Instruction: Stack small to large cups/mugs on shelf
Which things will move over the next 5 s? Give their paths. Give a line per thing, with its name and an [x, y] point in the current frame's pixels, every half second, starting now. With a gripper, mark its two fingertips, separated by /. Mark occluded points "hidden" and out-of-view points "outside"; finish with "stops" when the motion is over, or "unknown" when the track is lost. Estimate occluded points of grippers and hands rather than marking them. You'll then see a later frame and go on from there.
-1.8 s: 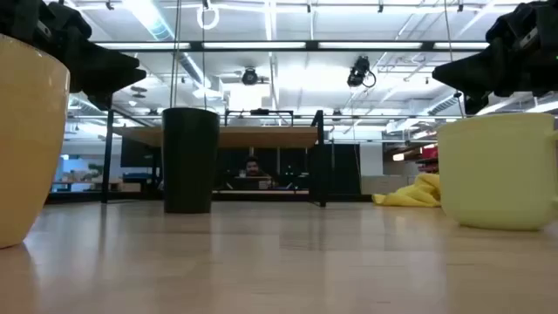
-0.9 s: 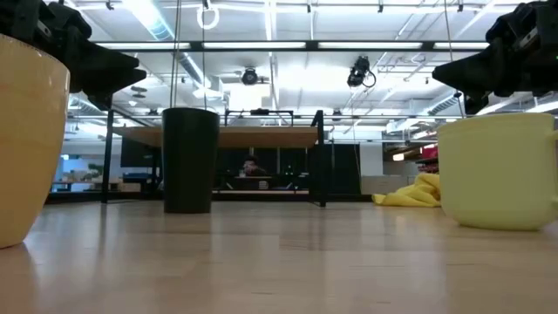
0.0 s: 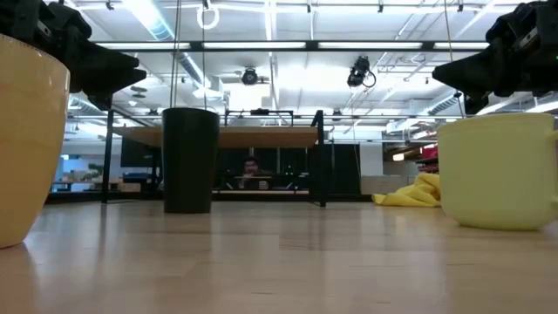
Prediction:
robot's left gripper: [144, 78]/[137, 67] [144, 78]/[137, 67] [144, 74]/[138, 63] [144, 76]/[138, 58] [143, 77]/[138, 57] [144, 75]/[140, 57] outside outside [138, 24]/[136, 4] [105, 67]/[107, 50] [100, 80]/[102, 63]
robot's right gripper: [433, 74]/[431, 77] [433, 74]/[431, 77] [433, 74]/[431, 77] [433, 74]/[430, 77] [432, 42]/[430, 48] [430, 50]/[429, 55] outside outside [458, 13]/[460, 18] [495, 44]/[497, 47] [510, 111]/[513, 113]

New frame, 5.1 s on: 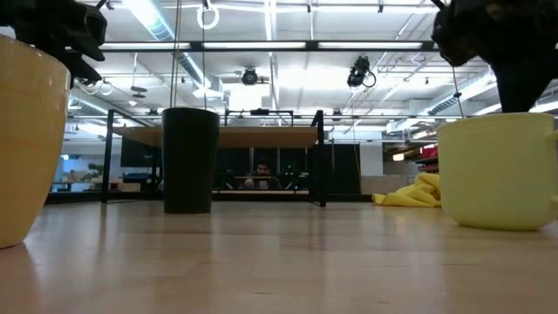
pale yellow-green mug: [500, 171] [500, 171] [501, 171] [490, 163] [427, 125] [364, 87] [317, 79] [291, 89] [287, 96] [290, 97] [293, 99]
robot's left gripper: [99, 80]/[102, 62] [99, 80]/[102, 62] [100, 81]/[103, 62] [104, 82]/[107, 66] [107, 83]/[111, 68] [113, 84]/[116, 72] [115, 84]/[118, 73] [125, 82]/[129, 72] [192, 61]/[195, 54] [244, 57]/[245, 52] [263, 84]/[265, 81]
robot's right gripper: [513, 121]/[516, 123] [504, 128]/[511, 133] [510, 155]/[519, 159] [500, 168]/[505, 169] [450, 150]/[451, 150] [371, 92]/[372, 92] [323, 76]/[323, 77] [301, 91]/[302, 91] [296, 96]/[297, 96] [302, 98]/[303, 98] [310, 101]/[311, 101]

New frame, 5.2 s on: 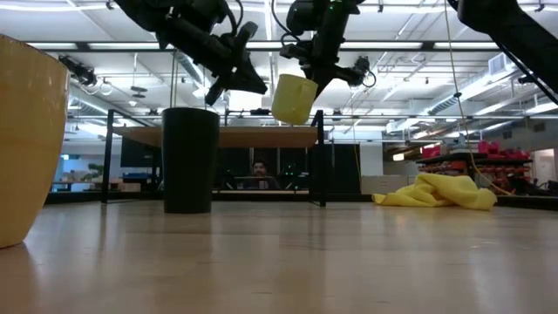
robot's left gripper: [264, 91]/[265, 89] [263, 90]/[265, 88] [265, 94]/[266, 92] [270, 100]/[271, 98] [269, 101]/[270, 99] stops
robot's right gripper: [309, 100]/[310, 101] [308, 103]/[309, 104] [306, 110]/[306, 110] [303, 110]/[305, 110] [300, 109]/[305, 110] [297, 105]/[304, 107] [296, 103]/[305, 106] [303, 82]/[310, 86] [329, 76]/[330, 76] [317, 87]/[318, 87] [300, 98]/[300, 98]

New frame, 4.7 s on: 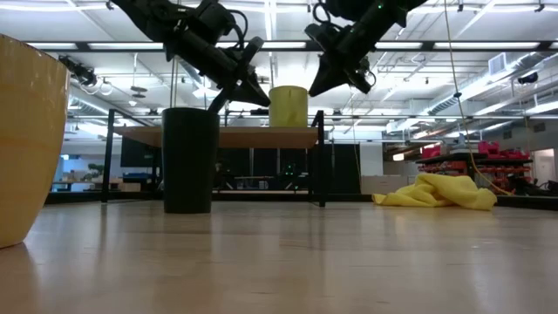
robot's left gripper: [266, 104]/[268, 103] [267, 102]/[268, 101] [267, 102]/[268, 101] [248, 92]/[249, 90] [193, 76]/[193, 75] [111, 60]/[112, 59] [32, 40]/[32, 39] outside outside outside outside
robot's right gripper: [309, 93]/[309, 93] [295, 93]/[295, 93] [297, 95]/[297, 95] [322, 51]/[323, 53] [368, 30]/[369, 32] [398, 26]/[399, 28] [437, 21]/[437, 21] [398, 31]/[399, 34] [235, 141]/[236, 141] [32, 104]/[32, 104] outside

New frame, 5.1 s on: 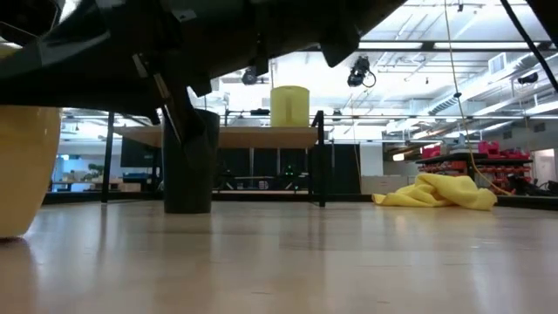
orange-yellow and white mug: [24, 140] [21, 147] [21, 148] [21, 148] [21, 148] [21, 148] [21, 148] [21, 148] [23, 148] [31, 149] [43, 140]
robot's left gripper: outside outside outside outside outside outside outside outside [13, 111]/[17, 108] [9, 129]/[12, 128] [12, 126]/[14, 125]
robot's right gripper: outside [47, 116]/[47, 116] [21, 101]/[21, 101] [21, 50]/[22, 51] [161, 38]/[162, 40] [167, 24]/[168, 26] [166, 20]/[167, 22] stops

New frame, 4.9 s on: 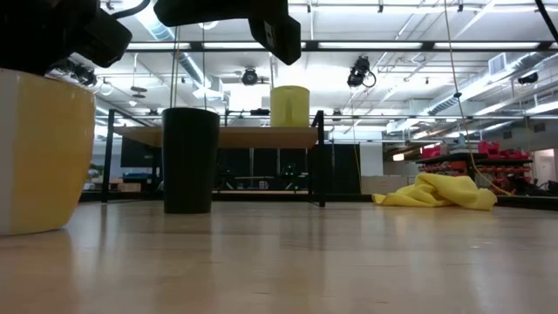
orange-yellow and white mug: [37, 150] [70, 98] [103, 47] [141, 50] [179, 67] [216, 74] [234, 78] [228, 92] [227, 94] stops
robot's left gripper: [13, 126]/[15, 125] [1, 119]/[2, 119] [90, 42]/[91, 41] [168, 25]/[169, 24] [177, 60]/[178, 59] [196, 83]/[196, 82] [216, 82]/[217, 81] [214, 88]/[215, 88] stops
robot's right gripper: [166, 16]/[167, 19] [188, 18]/[189, 20] outside outside outside [278, 1]/[279, 2] [279, 1]/[279, 2] outside/[280, 1] outside/[280, 0] outside outside

